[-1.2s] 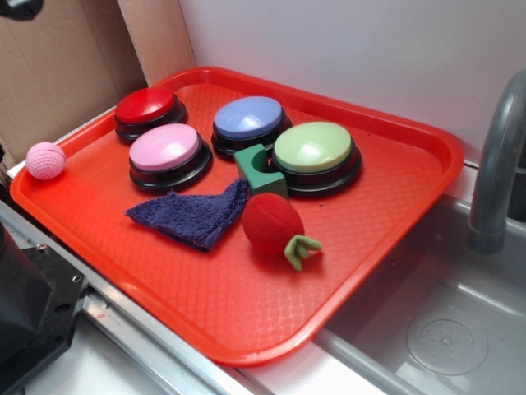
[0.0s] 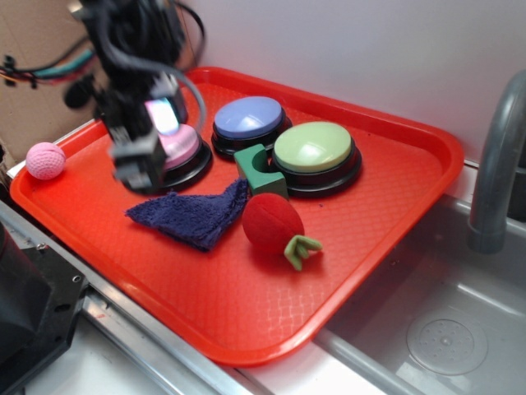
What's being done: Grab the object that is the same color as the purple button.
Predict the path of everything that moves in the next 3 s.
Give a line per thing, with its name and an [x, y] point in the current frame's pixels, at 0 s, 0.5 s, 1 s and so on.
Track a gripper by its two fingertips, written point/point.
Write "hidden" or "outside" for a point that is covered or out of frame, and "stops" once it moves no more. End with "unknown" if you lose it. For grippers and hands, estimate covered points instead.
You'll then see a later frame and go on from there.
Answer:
dark purple cloth: [193, 215] [193, 215] [194, 214] [195, 211] [189, 211] [155, 160] [100, 74]
robot's right gripper: [179, 134]/[166, 177] [202, 179]/[186, 225] [202, 200]/[187, 244] [207, 207]/[191, 243] [195, 210]/[185, 236] [167, 165]/[172, 187] [110, 90]/[132, 102]

